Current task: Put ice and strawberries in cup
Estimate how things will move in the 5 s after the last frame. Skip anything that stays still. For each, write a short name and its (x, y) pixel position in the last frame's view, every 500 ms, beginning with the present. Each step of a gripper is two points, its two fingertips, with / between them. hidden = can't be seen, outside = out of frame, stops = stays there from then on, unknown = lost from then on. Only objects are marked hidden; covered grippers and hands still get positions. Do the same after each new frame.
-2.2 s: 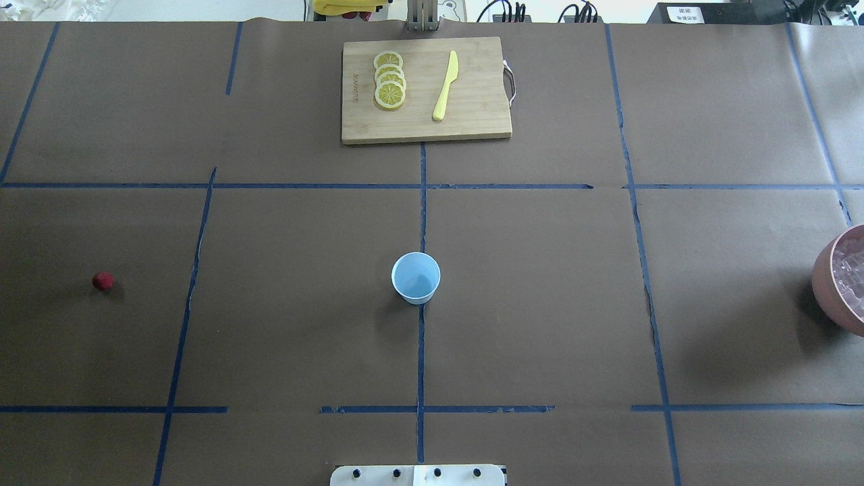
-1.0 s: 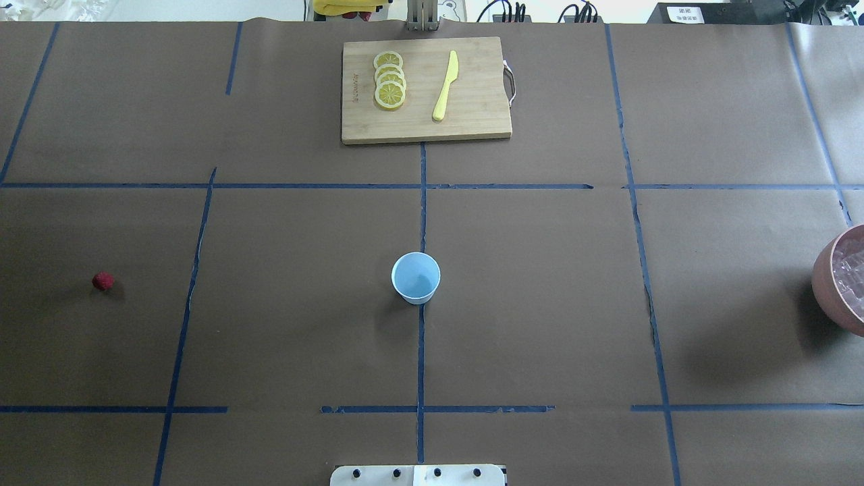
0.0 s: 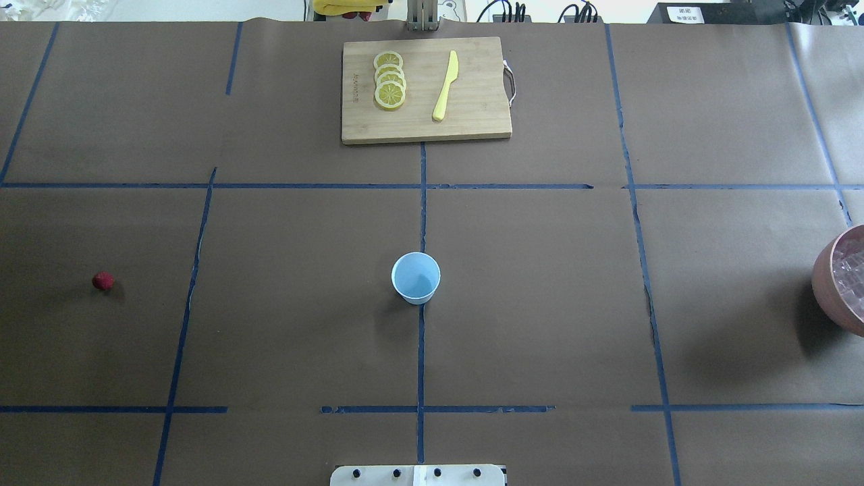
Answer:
clear ice cube: hidden hidden hidden hidden hidden hidden hidden (795, 188) (661, 213) (533, 240) (467, 270)
right gripper: outside outside outside outside outside outside outside (791, 183)/(801, 189) (655, 209)/(669, 212) (525, 237)/(543, 238) (440, 270)/(459, 271)

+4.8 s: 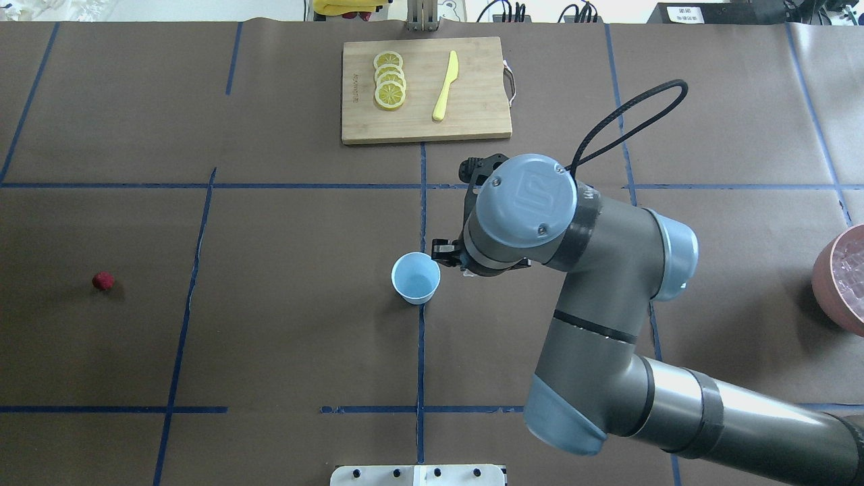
clear ice cube: (467, 270) hidden hidden hidden (420, 279) stops
right gripper: (458, 267)/(477, 269) (409, 274)/(428, 274) (402, 273)/(421, 273) (401, 271)/(423, 271) (432, 256)/(463, 256) (534, 235)/(562, 236) (687, 226)/(701, 230) (817, 238)/(828, 243) outside outside outside

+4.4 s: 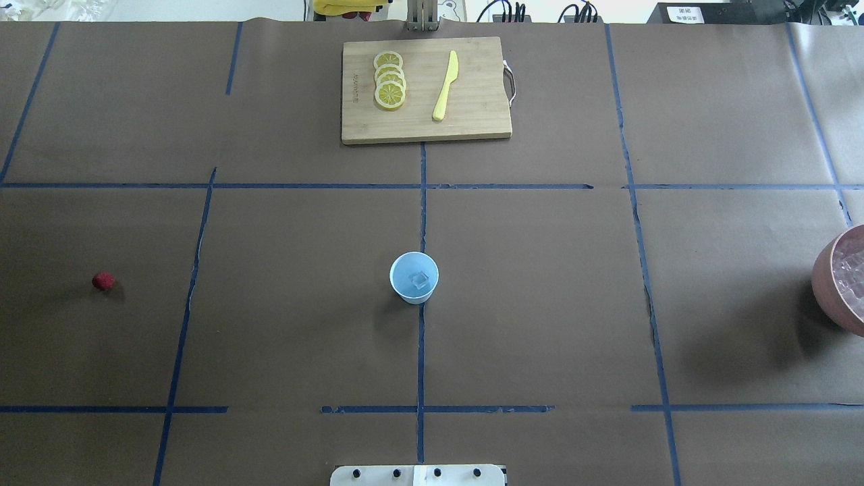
right gripper: outside outside outside outside outside outside outside outside (786, 213)/(792, 221) (616, 241)/(630, 244) (464, 264)/(482, 264)

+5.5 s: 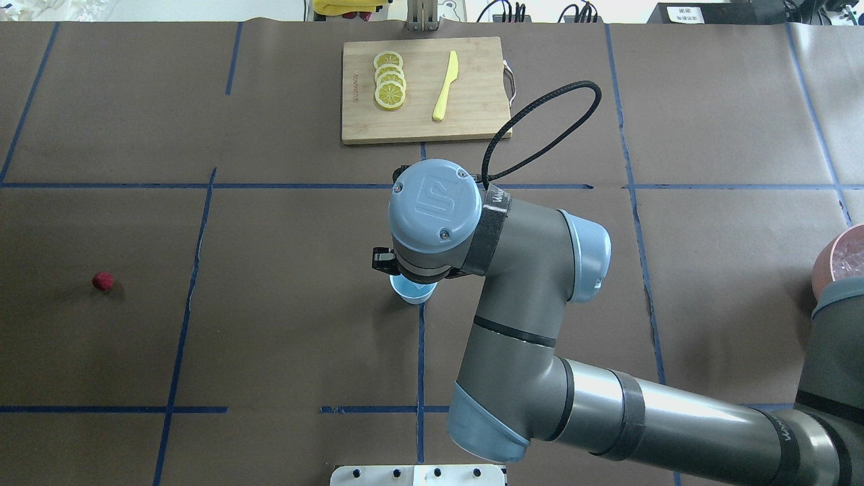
right gripper: (404, 274)/(423, 274) (401, 273)/(420, 273) (400, 272)/(419, 272) (397, 271)/(425, 271) (428, 250)/(460, 250) (581, 231)/(602, 231) (758, 234)/(770, 240) outside outside outside outside

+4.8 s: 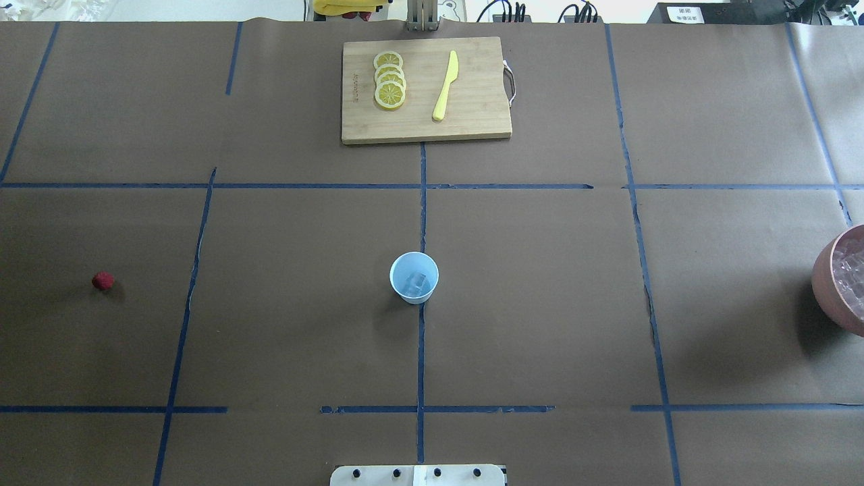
clear ice cube: hidden hidden hidden hidden (778, 218) (635, 213) (556, 225) hidden hidden hidden (406, 282)
right gripper: outside outside outside outside (775, 214)/(783, 221) (629, 210)/(643, 214) (490, 239)/(508, 239) (400, 264)/(419, 264) (393, 268)/(412, 268) (391, 268)/(415, 268) (409, 250)/(449, 249)

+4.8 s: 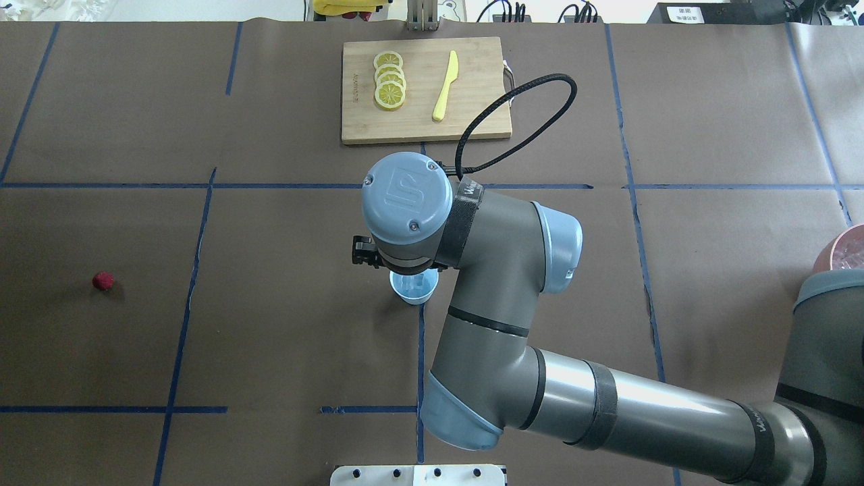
right gripper: (387, 266)/(420, 266) (457, 215)/(513, 211) (592, 179)/(642, 169) (728, 158)/(760, 143) outside outside outside outside outside outside outside
left gripper: outside outside outside outside outside outside outside outside (97, 273)/(61, 269) (121, 278)/(83, 274) (127, 276)/(88, 273)

